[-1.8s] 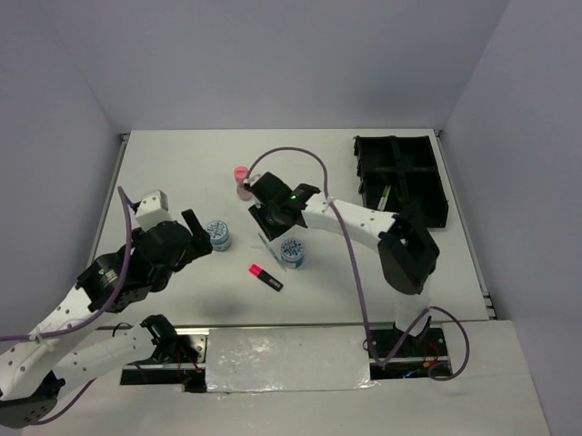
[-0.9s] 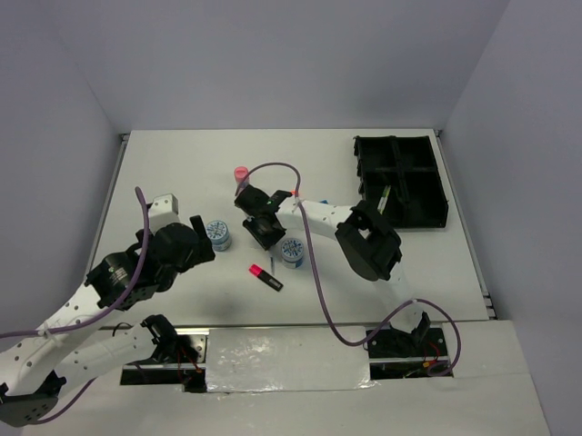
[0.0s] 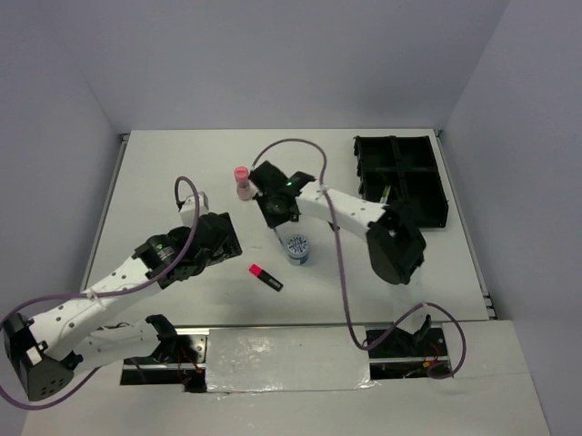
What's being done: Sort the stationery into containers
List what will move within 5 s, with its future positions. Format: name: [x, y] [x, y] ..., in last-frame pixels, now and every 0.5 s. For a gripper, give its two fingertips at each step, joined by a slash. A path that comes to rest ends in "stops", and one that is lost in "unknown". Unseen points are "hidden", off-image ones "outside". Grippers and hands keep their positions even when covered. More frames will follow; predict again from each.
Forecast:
blue pen: [277, 235] [330, 182] [336, 208] [338, 222] [337, 224] [333, 233] [325, 252] [304, 267] [300, 262] [301, 260] [300, 252]
clear pen cap: [256, 247] hidden [256, 247] hidden hidden hidden hidden [301, 207] [300, 218] stops
robot's left gripper: [204, 252]/[235, 243] [238, 249]/[258, 231] [246, 240]/[257, 227] [254, 246]/[263, 236] [252, 250]/[259, 241] [251, 251]/[253, 248] [282, 222]/[284, 220] [301, 208]/[302, 209] [300, 218]/[301, 220] stops
robot's right gripper: [273, 226]/[274, 225] [328, 172]/[330, 172] [334, 211]/[336, 211] [334, 213]/[335, 213] [332, 214]/[334, 214] [332, 215]/[333, 214] [324, 238]/[326, 237] [301, 259]/[301, 258] [298, 253]/[298, 252] [299, 250]/[299, 249] [298, 243]/[298, 242]

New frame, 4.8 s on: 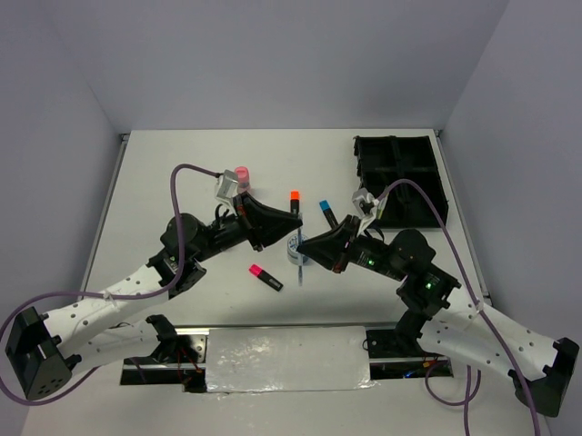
blue pen: [300, 254] [299, 247] [297, 240] [297, 238] [297, 236] [296, 235] [292, 228] [290, 226] [324, 217] [370, 203] [381, 201]
clear pen cap: [300, 219] [296, 215] [294, 213] [295, 212] [295, 211] [293, 212] [285, 207] [280, 206] [321, 196] [361, 184] [383, 190]
robot's left gripper: [301, 219]/[301, 220] [301, 218]/[302, 219] [302, 219]/[302, 219] [303, 222]/[303, 222] [294, 203]/[307, 222] [290, 188]/[302, 200] [300, 200]/[300, 200] [287, 190]/[287, 190] [260, 183]/[292, 184] [226, 205]/[258, 204] [204, 239]/[235, 246]
robot's right gripper: [298, 245]/[298, 244] [299, 236]/[300, 234] [294, 231]/[295, 229] [283, 243]/[287, 235] [284, 240]/[285, 238] [282, 240]/[283, 238] [280, 235]/[281, 233] [272, 220]/[273, 218] [306, 221]/[307, 220] [377, 196]/[379, 197] [381, 185]/[390, 187]

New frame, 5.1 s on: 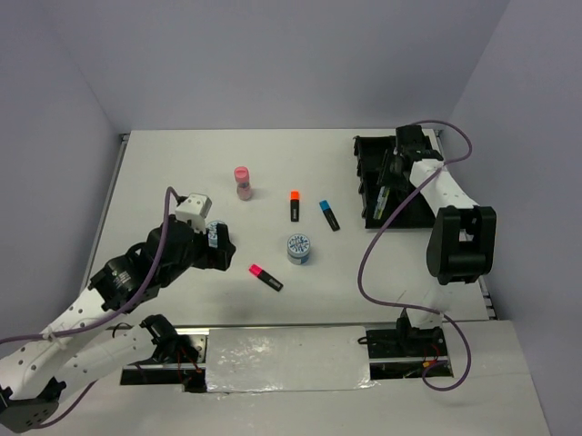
blue-capped highlighter: [329, 215] [329, 215] [328, 216] [327, 216] hidden hidden [419, 203] [422, 203] [423, 203] hidden [423, 203]
orange-capped highlighter: [295, 206] [295, 206] [295, 206] [295, 206] [295, 206] [295, 206] [295, 206] [295, 206] [293, 207] [312, 185] [401, 190]
robot's left gripper: [203, 240]/[234, 247] [202, 240]/[233, 246] [203, 240]/[234, 247] [203, 240]/[234, 247] [199, 239]/[231, 245] [196, 238]/[228, 244] [196, 239]/[228, 244] [184, 239]/[218, 241] stops
robot's right gripper: [381, 186]/[392, 189] [342, 183]/[361, 182] [318, 215]/[338, 210] [323, 214]/[330, 212] [396, 154]/[405, 155] [425, 181]/[433, 183] [402, 176]/[431, 184] [279, 178]/[305, 175] [286, 202]/[301, 201] [293, 198]/[301, 197] [421, 168]/[430, 170]

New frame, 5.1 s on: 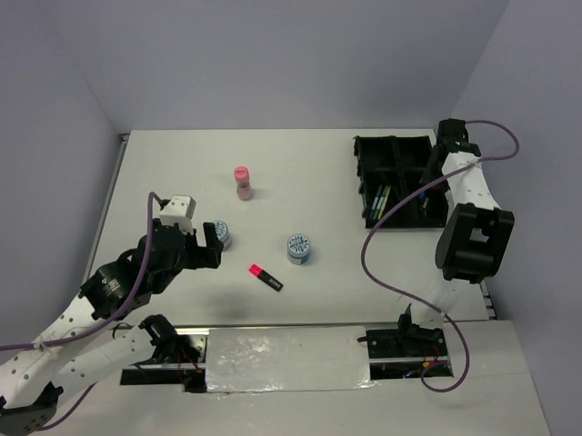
orange-capped highlighter: [426, 196] [417, 202] hidden hidden [413, 199] stops
pink-capped highlighter: [266, 277] [266, 277] [266, 277] [266, 277] [265, 278] [299, 238] [411, 187] [408, 198] stops
blue jar with patterned lid: [298, 249] [298, 249] [298, 249] hidden hidden [298, 249] [298, 249] [298, 249] [298, 249] [300, 250] [311, 231]
robot's left gripper: [189, 240]/[222, 243] [197, 241]/[229, 246] [182, 241]/[216, 242] [142, 246]/[175, 235] [148, 245]/[182, 235] [150, 244]/[183, 235] [156, 241]/[190, 234] [158, 241]/[192, 235] stops
robot's right gripper: [427, 188]/[435, 191] [414, 187]/[432, 192] [327, 184]/[350, 180] [255, 270]/[268, 255] [261, 280]/[267, 274] [294, 203]/[302, 200] [419, 179]/[426, 182] [411, 178]/[433, 185] [283, 208]/[311, 198] [288, 247]/[315, 238] [293, 242]/[313, 235]

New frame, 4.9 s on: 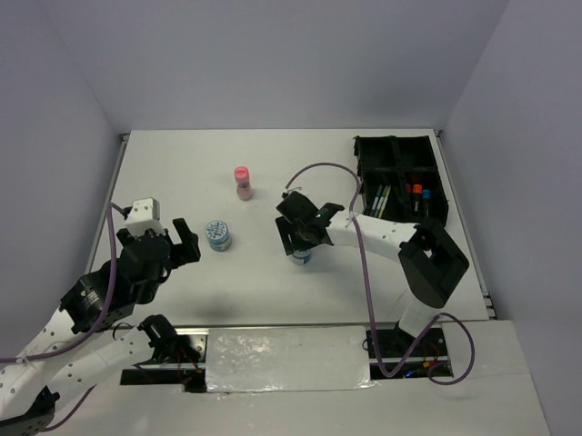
blue jar with patterned lid: [301, 250] [371, 117] [373, 152] [374, 156] [376, 160] stops
blue jar with patterned lid: [218, 235] [218, 235] [218, 235] [218, 235] [218, 235] [218, 235] [219, 235] [223, 231] [234, 219] [308, 167] [365, 130]
robot's left gripper: [162, 240]/[196, 235] [162, 240]/[196, 235] [166, 239]/[200, 235] [167, 239]/[201, 235] [168, 238]/[203, 235] [137, 241]/[170, 227] [112, 249]/[142, 226] [121, 243]/[151, 223] [122, 242]/[153, 223] [126, 240]/[157, 222] [147, 237]/[179, 225]
robot's right gripper: [290, 249]/[311, 242] [360, 113]/[382, 117] [364, 148]/[383, 150] [364, 151]/[384, 153] [364, 155]/[391, 159] [306, 160]/[335, 158] [205, 235]/[228, 218] [206, 236]/[225, 221] [216, 245]/[232, 231] [360, 96]/[384, 98] [353, 127]/[373, 129]

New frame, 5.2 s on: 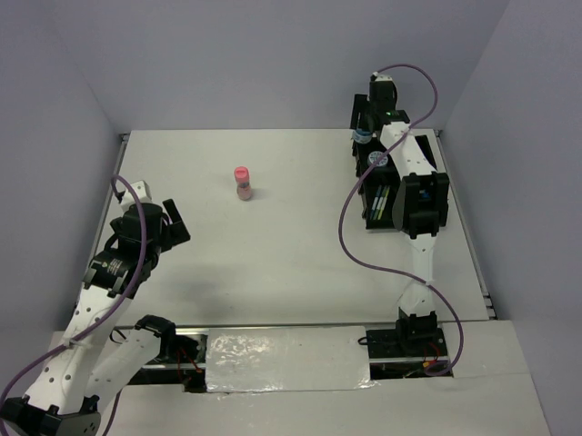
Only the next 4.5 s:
blue jar with patterned lid: [363, 132] [375, 135] [374, 141] [371, 145] stops
clear tube with pink lid: [243, 183] [243, 183] [243, 183] [243, 183] [243, 183] [242, 182] [237, 159] [231, 136] [234, 133] [236, 133]
robot's left gripper: [148, 237]/[180, 225] [148, 237]/[181, 225] [148, 237]/[181, 225] [143, 238]/[175, 225] [139, 239]/[171, 225] [142, 238]/[174, 225] [145, 237]/[177, 224] [151, 236]/[182, 224] [189, 182]/[214, 165] [225, 126]/[247, 119]
robot's right gripper: [355, 124]/[375, 125] [368, 127]/[387, 130] [365, 133]/[389, 136] [338, 128]/[365, 129] [219, 175]/[243, 161] [232, 179]/[250, 170] [247, 187]/[249, 186] [250, 184]/[266, 177] [291, 183]/[313, 179] [284, 233]/[303, 228]

